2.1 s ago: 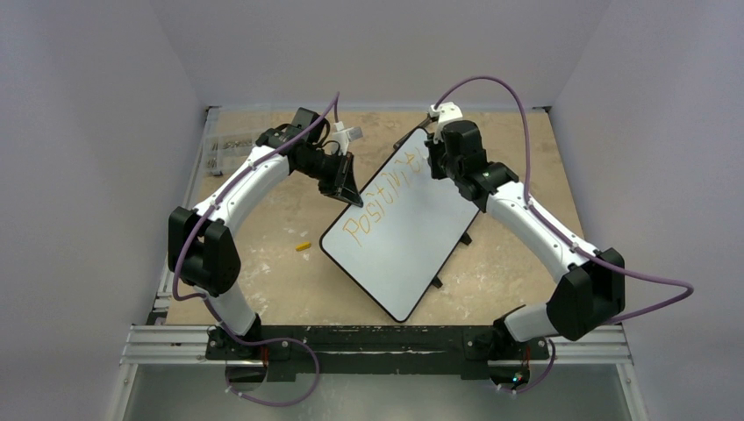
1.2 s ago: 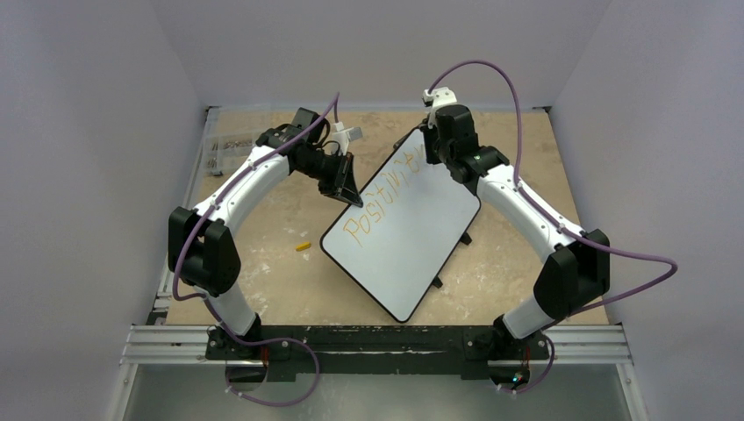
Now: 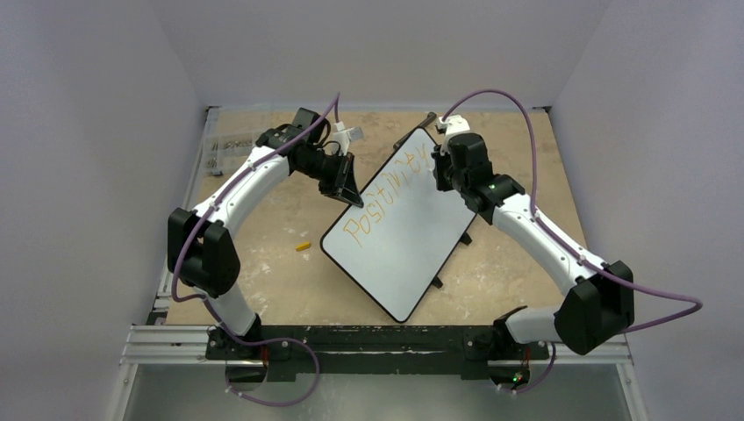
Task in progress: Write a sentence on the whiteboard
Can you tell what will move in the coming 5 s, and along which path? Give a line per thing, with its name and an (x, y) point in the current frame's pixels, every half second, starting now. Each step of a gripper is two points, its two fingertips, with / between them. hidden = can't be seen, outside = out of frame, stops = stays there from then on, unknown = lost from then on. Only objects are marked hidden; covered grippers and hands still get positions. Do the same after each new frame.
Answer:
white marker with orange tip: (438, 172) (439, 173) (439, 175) (431, 190) (415, 216) (400, 236) (402, 229) (400, 233) stops
robot's right gripper: (436, 172)/(439, 172) (434, 174)/(437, 173) (440, 171)/(442, 170) (431, 192)/(434, 191) (419, 216)/(421, 214) (405, 234)/(407, 232) (408, 228)/(410, 226) (405, 233)/(407, 231) (401, 237)/(402, 235) (397, 237)/(399, 235) (401, 231)/(403, 230)

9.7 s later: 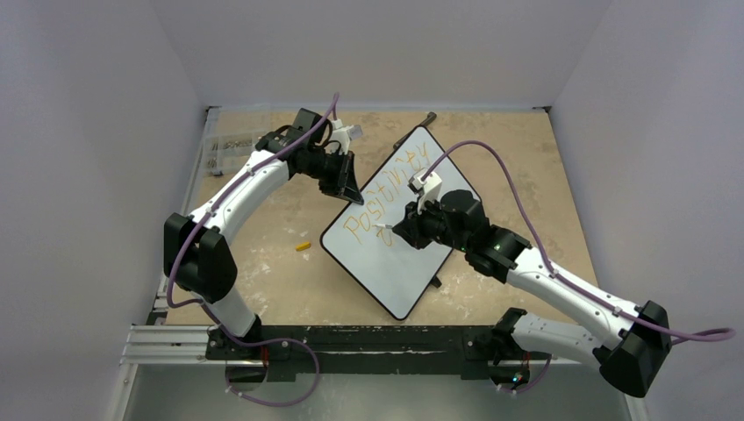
white marker with orange tip: (392, 228) (410, 228) (409, 226) (406, 222) (406, 224) (405, 221) (408, 214) (418, 226) (418, 238) (413, 247) (409, 256)
robot's right gripper: (395, 226)/(397, 225) (414, 227)/(416, 226) (410, 223)/(412, 222) (408, 220)/(410, 219) (413, 232)/(415, 231) (405, 218)/(408, 217) (410, 211)/(413, 210) (421, 226)/(424, 226) (423, 228)/(426, 227) (414, 247)/(417, 246) (412, 254)/(414, 253)

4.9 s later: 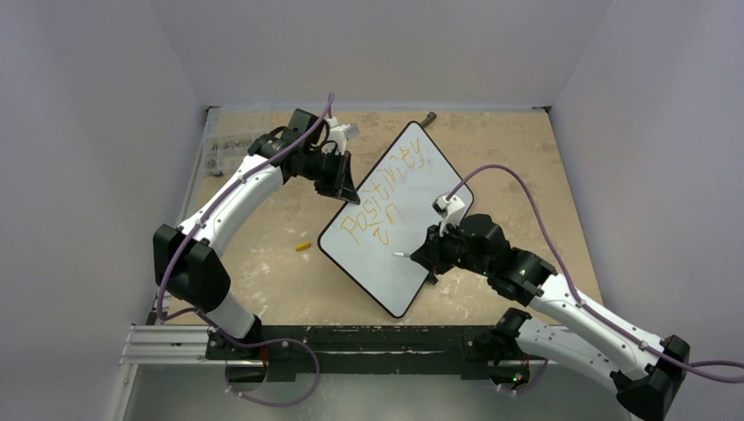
white marker with orange tip: (409, 256) (404, 259) (399, 267) (402, 273) (406, 270) (408, 266) (410, 261) (415, 259) (415, 241) (410, 237) (405, 241)
robot's right gripper: (413, 254)/(415, 253) (406, 257)/(408, 256) (399, 265)/(401, 264) (406, 272)/(408, 270) (406, 258)/(409, 257) (405, 254)/(408, 253) (410, 258)/(413, 258) (417, 257)/(419, 257) (416, 237)/(419, 237) (410, 234)/(413, 233) (403, 236)/(405, 235)

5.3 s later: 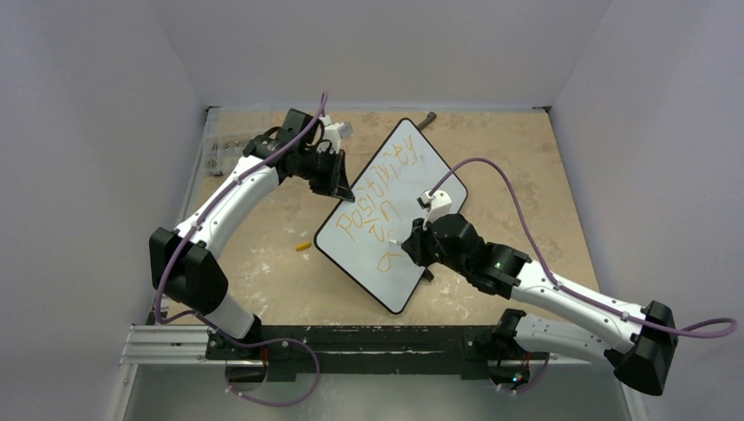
white marker with orange tip: (403, 245) (409, 248) (415, 248) (413, 235) (413, 229) (408, 226) (414, 220) (416, 216) (413, 215) (415, 222) (421, 230)
robot's right gripper: (404, 244)/(406, 243) (408, 250)/(411, 249) (416, 246)/(418, 246) (415, 232)/(417, 231) (413, 226)/(416, 226) (407, 223)/(410, 223) (420, 215)/(423, 215) (415, 212)/(417, 212) (411, 212)/(414, 212) (415, 225)/(418, 224) (423, 232)/(426, 232)

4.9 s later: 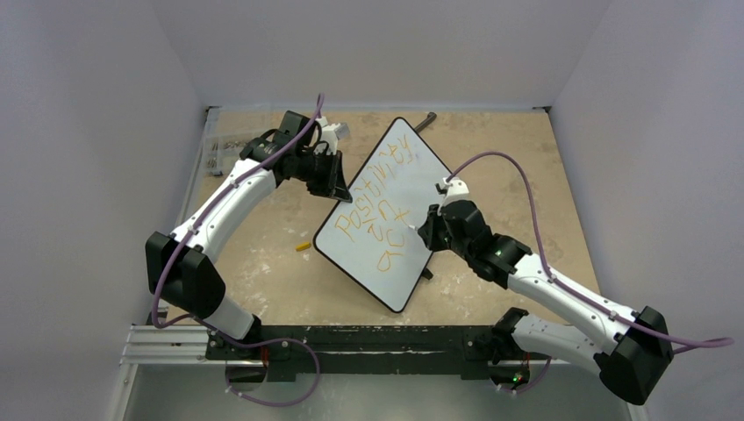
white marker with orange tip: (421, 231) (423, 227) (425, 223) (429, 210) (429, 207) (427, 209) (430, 216) (432, 214) (423, 200) stops
robot's right gripper: (420, 231)/(423, 230) (423, 227)/(425, 226) (423, 222)/(426, 222) (429, 207)/(432, 206) (432, 205)/(434, 204) (424, 203)/(427, 203) (430, 215)/(432, 215) (434, 217)/(436, 217) (423, 197)/(426, 197) (420, 197)/(422, 197) (426, 199)/(429, 199)

